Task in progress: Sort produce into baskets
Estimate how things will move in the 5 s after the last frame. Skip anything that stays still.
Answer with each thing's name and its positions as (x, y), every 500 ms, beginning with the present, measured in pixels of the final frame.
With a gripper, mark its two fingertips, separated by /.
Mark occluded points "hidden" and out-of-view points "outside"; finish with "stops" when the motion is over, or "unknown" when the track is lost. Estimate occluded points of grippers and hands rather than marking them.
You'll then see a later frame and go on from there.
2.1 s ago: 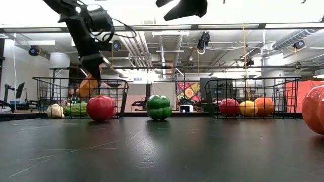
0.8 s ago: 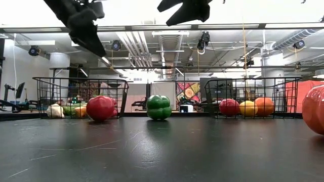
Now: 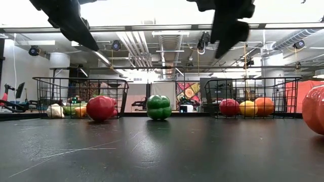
red tomato: (100, 108) (100, 108) (100, 108) (100, 108) (100, 108) (101, 108) (102, 108) (106, 107) (110, 108) stops
left gripper: (98, 51)/(96, 50) (99, 64)/(101, 62) (100, 81)/(104, 77) (97, 89)/(102, 82) (95, 97)/(99, 86) (95, 104)/(98, 94) (94, 106)/(97, 97) (92, 104)/(95, 96) (89, 102)/(92, 95) (87, 92)/(89, 86) (86, 66)/(88, 62)
right gripper: (211, 43)/(216, 58) (269, 55)/(272, 59) (263, 59)/(266, 61) (255, 59)/(257, 61) (246, 60)/(249, 61) (243, 59)/(246, 60) (241, 58)/(244, 60) (210, 53)/(216, 55) (159, 44)/(170, 48) (122, 56)/(136, 58) (107, 81)/(122, 78)

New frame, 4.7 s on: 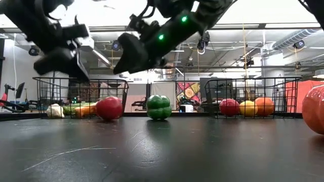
red tomato: (109, 108) (108, 108) (111, 108) (110, 108) (109, 108) (123, 81) (183, 53) (228, 70) (231, 86) (233, 101) (234, 108)
left gripper: (87, 83)/(89, 79) (86, 55)/(88, 52) (85, 56)/(88, 53) (86, 56)/(89, 53) (87, 56)/(89, 54) (90, 50)/(92, 47) (93, 36)/(95, 33) (93, 30)/(96, 26) (77, 30)/(80, 25) (60, 29)/(65, 24) (34, 32)/(39, 27)
right gripper: (114, 73)/(130, 72) (102, 86)/(117, 82) (106, 86)/(123, 84) (105, 97)/(122, 92) (104, 107)/(120, 101) (119, 80)/(132, 76) (180, 49)/(191, 47) (222, 66)/(233, 62) (217, 69)/(229, 68) (212, 72)/(225, 74) (209, 68)/(221, 72)

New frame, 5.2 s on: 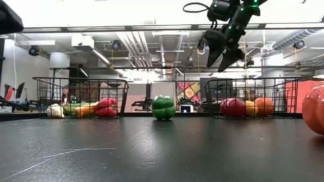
left gripper: (18, 31)/(23, 27) (16, 52)/(27, 49) (13, 63)/(30, 61) outside outside outside (77, 20)/(81, 13) (76, 25)/(82, 18) stops
right gripper: (208, 67)/(219, 72) (208, 67)/(220, 72) (208, 67)/(220, 72) (193, 26)/(200, 37) (193, 1)/(198, 9) outside outside outside outside outside outside

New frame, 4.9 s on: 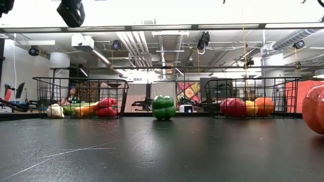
green lime: hidden hidden hidden hidden (225, 45) (228, 61) (229, 78) (225, 90) (221, 102) (218, 110) (218, 110)
left gripper: (76, 26)/(82, 20) (77, 27)/(83, 20) (90, 16)/(94, 11) (102, 5)/(106, 3) (106, 3)/(108, 1) (103, 2)/(107, 0) (93, 1)/(97, 1) (74, 4)/(78, 2) (54, 6)/(58, 4) (37, 10)/(41, 6) (23, 15)/(26, 10)
right gripper: outside outside outside (160, 5)/(171, 9) (209, 41)/(217, 39) (224, 66)/(232, 62) (222, 75)/(232, 72) (213, 67)/(224, 66) (204, 59)/(216, 60) (199, 54)/(212, 57) (199, 54)/(212, 57)

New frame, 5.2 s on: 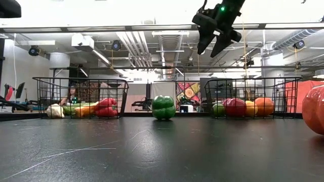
right gripper: (199, 54)/(212, 57) (199, 54)/(212, 57) (198, 54)/(211, 57) (198, 54)/(211, 57) (190, 49)/(202, 53) (178, 40)/(187, 47) (172, 8)/(182, 11) outside outside outside outside

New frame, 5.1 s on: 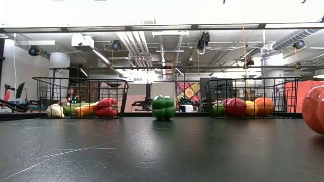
dark red apple: hidden hidden hidden hidden hidden (168, 3) (200, 35) (235, 65) (254, 77) (261, 83) (267, 98)
left gripper: outside outside outside outside outside (125, 0)/(124, 0) (122, 2)/(122, 0) (119, 6)/(120, 3) (118, 10)/(119, 4) stops
right gripper: outside outside outside outside outside (158, 8)/(177, 6) (195, 37)/(212, 35) (232, 66)/(248, 63) (249, 78)/(266, 74) (253, 80)/(270, 77) (246, 78)/(264, 73)

